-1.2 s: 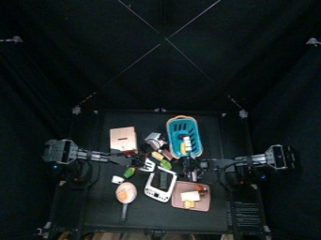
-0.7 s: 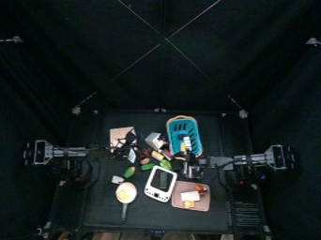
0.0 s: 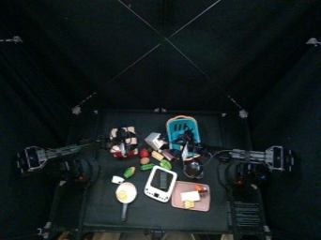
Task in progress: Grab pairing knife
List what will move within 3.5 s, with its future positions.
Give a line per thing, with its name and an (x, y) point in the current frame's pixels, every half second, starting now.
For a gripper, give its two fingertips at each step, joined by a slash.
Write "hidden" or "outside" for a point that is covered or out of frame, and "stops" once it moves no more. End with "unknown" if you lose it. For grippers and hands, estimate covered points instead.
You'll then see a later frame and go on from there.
robot's left gripper: (141, 137)/(142, 147) (138, 132)/(140, 142) (136, 133)/(139, 143) stops
robot's right gripper: (167, 149)/(172, 142) (166, 148)/(171, 142) (169, 144)/(176, 140) (163, 147)/(170, 141) (162, 147)/(169, 140) (163, 145)/(169, 139) stops

